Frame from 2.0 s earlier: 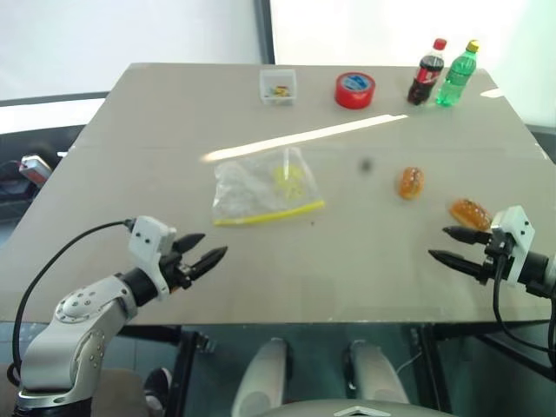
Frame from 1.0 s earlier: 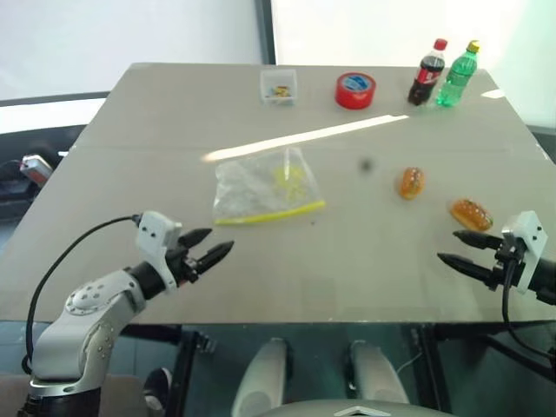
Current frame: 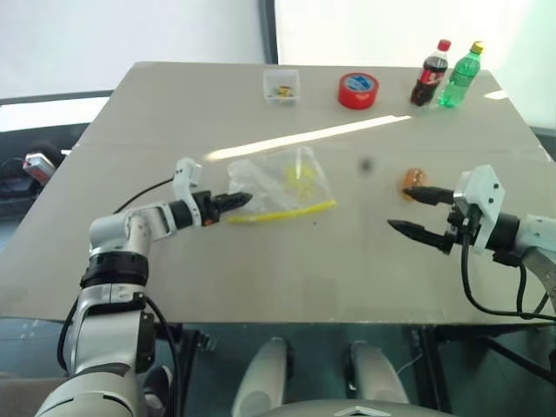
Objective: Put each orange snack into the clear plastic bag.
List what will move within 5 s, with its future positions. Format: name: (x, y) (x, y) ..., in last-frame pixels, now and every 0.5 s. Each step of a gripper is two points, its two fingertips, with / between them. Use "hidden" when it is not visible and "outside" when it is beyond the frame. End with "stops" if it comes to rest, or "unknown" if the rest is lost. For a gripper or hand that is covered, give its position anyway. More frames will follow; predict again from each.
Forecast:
clear zip bag with yellow seal: (280, 186) (290, 186) (295, 195) (287, 196) (294, 175) (288, 170) (283, 166) stops
left gripper: (249, 195)/(253, 196) (260, 198)/(263, 199) (277, 207)/(280, 208) (275, 214)/(277, 215) (253, 175)/(265, 182) (259, 177)/(270, 185) (266, 180)/(274, 187) (268, 181)/(273, 185) stops
right gripper: (402, 190)/(387, 221) (375, 199)/(363, 229) (346, 180)/(335, 207) (330, 190)/(329, 194) (340, 171)/(339, 175) (331, 163)/(330, 167) (325, 157)/(323, 161) (324, 162)/(321, 165) (323, 168)/(320, 170) (317, 162)/(314, 165) (307, 168)/(304, 171)

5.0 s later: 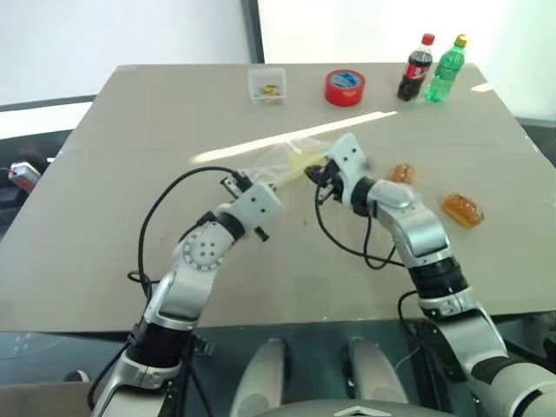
clear zip bag with yellow seal: (287, 163) (287, 164) (289, 171) (291, 175) (294, 171) (297, 166) (299, 165) (299, 165) (300, 165) (301, 166) (301, 171)
orange bread roll: (402, 178) (402, 178) (402, 178) (402, 178) hidden hidden (402, 181) (398, 180) (391, 178) (331, 185) (333, 189)
left gripper: (271, 183)/(275, 186) (272, 185)/(276, 187) (283, 193)/(285, 196) (286, 195)/(288, 198) (282, 191)/(286, 193) (278, 185)/(282, 187) (280, 182)/(283, 185) (280, 182)/(283, 185) (281, 182)/(284, 185) (283, 184)/(287, 187) (296, 196)/(300, 199)
right gripper: (307, 168)/(304, 171) (299, 173)/(298, 175) (306, 179)/(304, 182) (325, 165)/(306, 188) (352, 157)/(328, 185) (395, 155)/(362, 174) (412, 170)/(388, 180) (403, 173)/(388, 180) (395, 173)/(384, 180) (340, 178)/(328, 186) (341, 182)/(329, 189)

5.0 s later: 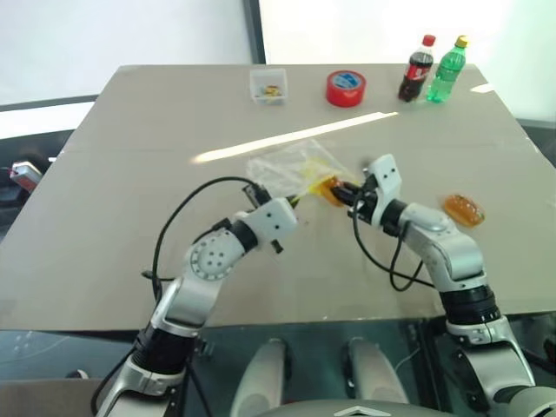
clear zip bag with yellow seal: (301, 171) (303, 175) (306, 181) (310, 178) (312, 177) (313, 177) (313, 177) (313, 177) (313, 175) (308, 178) (309, 178)
orange bread roll: (333, 189) (327, 185) (319, 181) (318, 183) (321, 183) (322, 183) (322, 183) (317, 182) (305, 181) (304, 176) (298, 177)
orange bread roll: (463, 210) (464, 211) (465, 211) (465, 211) (468, 213) (460, 214) (414, 204) (362, 199) (333, 179) (328, 182) (321, 181)
left gripper: (296, 196)/(300, 199) (305, 201)/(309, 204) (312, 205)/(315, 208) (294, 195)/(297, 198) (292, 197)/(295, 200) (294, 200)/(297, 202) (294, 199)/(296, 202) (301, 198)/(304, 200) (311, 202)/(314, 204) (305, 188)/(308, 190) (296, 182)/(300, 185)
right gripper: (341, 182)/(329, 189) (332, 177)/(322, 184) (321, 175)/(313, 182) (368, 189)/(348, 210) (459, 195)/(437, 214) (457, 204)/(447, 209) (415, 193)/(405, 201) (365, 187)/(355, 198) (335, 167)/(325, 180) (334, 166)/(328, 196) (371, 172)/(360, 199)

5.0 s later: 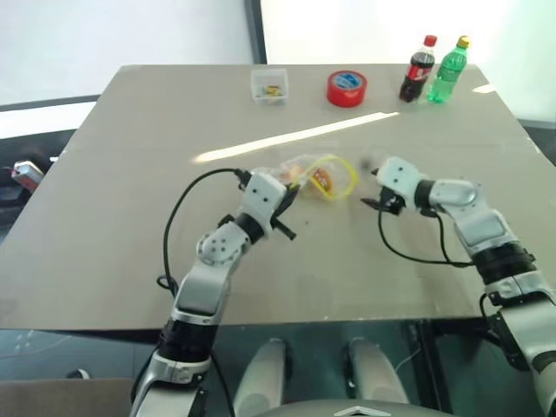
clear zip bag with yellow seal: (309, 178) (308, 177) (327, 174) (354, 178) (352, 181) (352, 182) stops
orange bread roll: (298, 177) (297, 177) (312, 181) (332, 196) stops
orange bread roll: (321, 181) (321, 180) (336, 175) (366, 188) (363, 191) stops
left gripper: (296, 182)/(300, 185) (296, 183)/(300, 186) (295, 178)/(299, 180) (309, 171)/(313, 174) (314, 167)/(318, 170) (319, 170)/(321, 174) (317, 170)/(320, 174) (316, 170)/(319, 174) (316, 170)/(319, 174) (318, 173)/(321, 176) (312, 172)/(314, 175)
right gripper: (371, 172)/(360, 199) (351, 175)/(348, 181) (374, 159)/(371, 167) (397, 149)/(390, 176) (338, 154)/(338, 182) (321, 158)/(323, 185) (327, 164)/(328, 180) (326, 163)/(327, 176) (326, 168)/(327, 172) (362, 163)/(363, 167) (407, 156)/(407, 160)

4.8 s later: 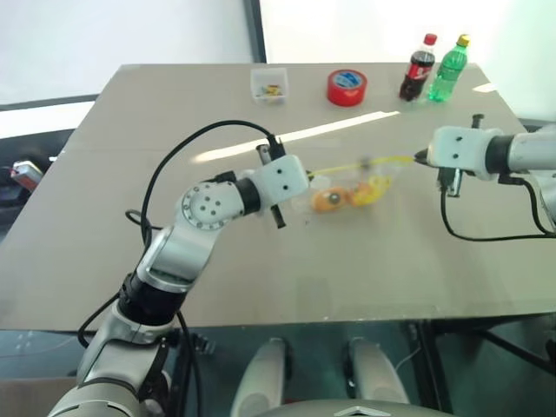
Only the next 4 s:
clear zip bag with yellow seal: (351, 185) (351, 186) (351, 186) (351, 186) (352, 187) (352, 186) (346, 138) (346, 180) (345, 195)
orange bread roll: (330, 199) (330, 199) (330, 199) (330, 199) (330, 200) (330, 199) (327, 157) (327, 179) (326, 189)
orange bread roll: (363, 194) (363, 195) (363, 195) (363, 195) (364, 195) (364, 194) (363, 153) (360, 171) (357, 179)
left gripper: (312, 172)/(314, 175) (312, 172)/(314, 175) (312, 171)/(315, 175) (313, 171)/(316, 175) (314, 172)/(317, 176) (316, 173)/(319, 177) (307, 109)/(310, 112) (291, 181)/(306, 200) (235, 195)/(258, 209)
right gripper: (414, 155)/(414, 159) (398, 157)/(398, 161) (376, 157)/(376, 172) (362, 159)/(361, 178) (363, 163)/(362, 171) (380, 160)/(380, 166) (391, 102)/(389, 109) (399, 187)/(393, 210) (440, 206)/(425, 229)

